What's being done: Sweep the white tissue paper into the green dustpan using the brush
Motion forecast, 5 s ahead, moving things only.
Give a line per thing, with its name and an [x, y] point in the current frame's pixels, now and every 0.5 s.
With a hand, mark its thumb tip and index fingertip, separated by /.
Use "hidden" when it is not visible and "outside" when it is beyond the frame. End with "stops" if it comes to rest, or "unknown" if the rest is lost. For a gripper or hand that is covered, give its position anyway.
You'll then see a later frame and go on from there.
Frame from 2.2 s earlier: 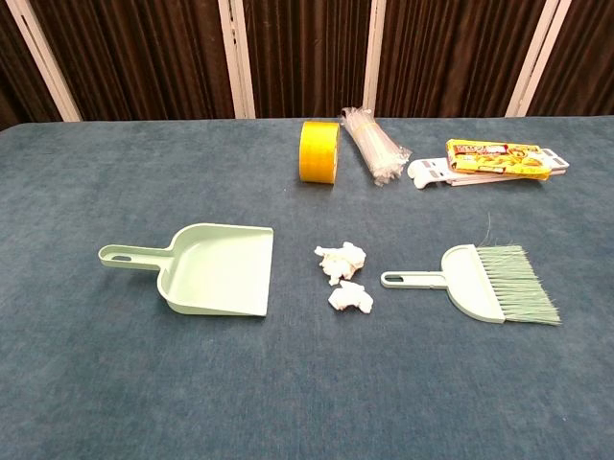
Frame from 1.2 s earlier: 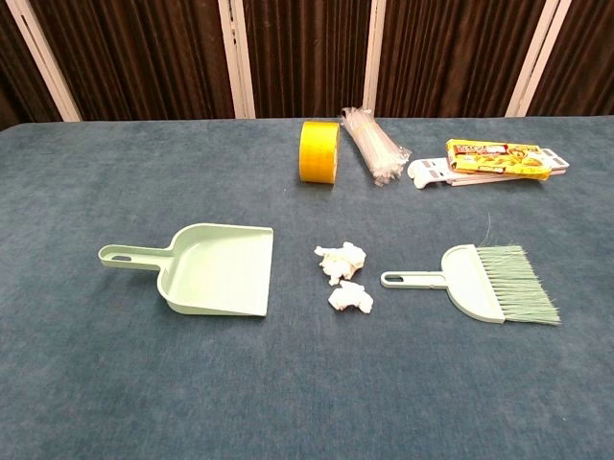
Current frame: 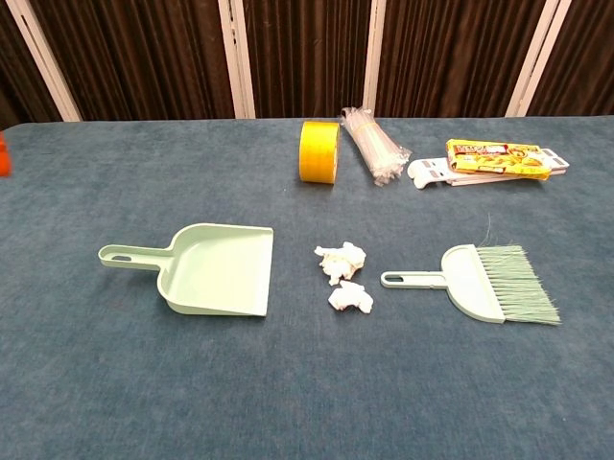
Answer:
left robot hand: [0, 240]/[6, 173] [76, 243]/[103, 181] [97, 259]/[119, 207] [124, 270]/[138, 238] [139, 266]/[148, 243] [138, 252]/[147, 232] [135, 247]/[143, 227] [134, 250]/[143, 230] [135, 252]/[144, 233] stops
right robot hand: outside outside outside outside outside outside [486, 231]/[454, 168] [460, 254]/[432, 197] [420, 289]/[401, 243] [425, 292]/[409, 250] [424, 297]/[413, 263]

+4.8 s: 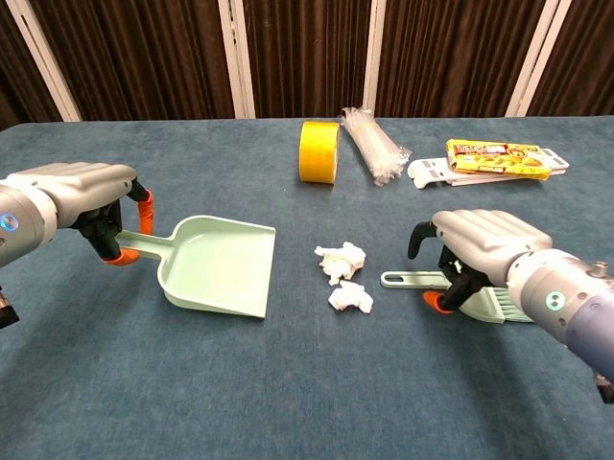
green dustpan: [205, 264] [204, 264] [206, 266] [223, 268] [250, 272] [269, 274] [273, 272] [279, 273] [280, 272] [282, 280] [280, 287]
green hand brush: [482, 284] [484, 285] [482, 287] [454, 270] [423, 259] [391, 258] [342, 270] [282, 240] [342, 193] [376, 225] [399, 216]
larger crumpled white tissue: [342, 262] [342, 262] [342, 262] [342, 262] [343, 262] [347, 262] [324, 259] [283, 257] [278, 253] [277, 263] [275, 270]
smaller crumpled white tissue: [351, 297] [351, 297] [351, 297] [351, 297] [351, 297] [351, 297] [332, 295] [295, 301] [289, 300] [288, 309] [286, 314]
left robot hand: [137, 254]/[147, 235] [136, 254]/[146, 235] [138, 256]/[147, 237] [156, 257]/[164, 237] [183, 260]/[191, 240] [202, 262]/[209, 241] [206, 260]/[213, 241] [215, 259]/[220, 241] [215, 257]/[222, 239] [214, 273]/[224, 239] [191, 265]/[209, 204]
right robot hand: [425, 296]/[412, 257] [421, 298]/[415, 274] [418, 292]/[417, 270] [401, 257]/[402, 237] [381, 230]/[384, 212] [351, 221]/[357, 202] [300, 220]/[309, 204] [253, 169]/[266, 154] [320, 132]/[332, 113] [360, 171]/[370, 154] [388, 162]/[398, 144]

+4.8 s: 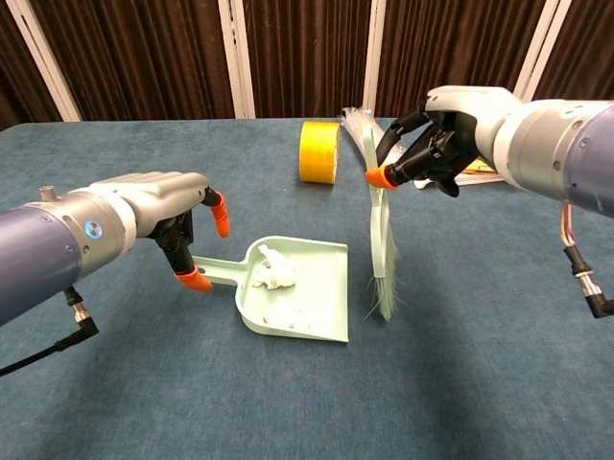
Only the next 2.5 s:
green hand brush: [382, 230] [419, 200] [499, 184] [585, 200] [571, 234] [539, 264]
left robot hand: [210, 287]/[224, 235] [169, 239]/[191, 169] [59, 202]/[88, 91] outside outside outside
right robot hand: [367, 175]/[377, 159] [412, 147]/[422, 126] [498, 143]/[506, 100] [578, 176]/[575, 144] [602, 218]/[574, 156] [611, 253]/[560, 156]

